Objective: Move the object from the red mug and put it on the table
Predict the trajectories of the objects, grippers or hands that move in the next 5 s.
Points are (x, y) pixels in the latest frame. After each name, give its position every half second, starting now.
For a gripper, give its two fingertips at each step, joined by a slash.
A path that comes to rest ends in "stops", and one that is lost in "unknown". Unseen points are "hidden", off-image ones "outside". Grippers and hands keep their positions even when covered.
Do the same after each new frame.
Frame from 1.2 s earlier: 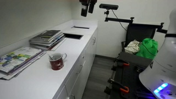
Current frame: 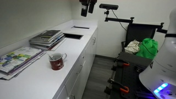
gripper: (89, 13)/(83, 16) (85, 26)/(77, 31) (70, 39)/(61, 47) (61, 47)/(53, 53) (55, 55)/(52, 58) (53, 58)/(53, 58) (54, 57)/(52, 59) (56, 56)/(51, 61) (54, 59)/(53, 60) (54, 59)/(52, 60) (52, 57)/(50, 59)

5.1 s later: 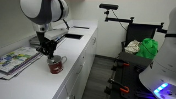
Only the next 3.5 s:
white marker with black cap: (52, 59) (56, 54) (60, 49) (64, 45) (67, 46) (67, 49) (65, 52) (65, 52)
red mug: (56, 64) (56, 65) (57, 67) stops
gripper: (52, 57)/(50, 58) (57, 53)/(56, 55) (58, 48)/(56, 50) (64, 42)/(63, 43) (70, 44)/(69, 45) (68, 43)/(66, 45) (67, 37)/(63, 43) (63, 33)/(56, 40)

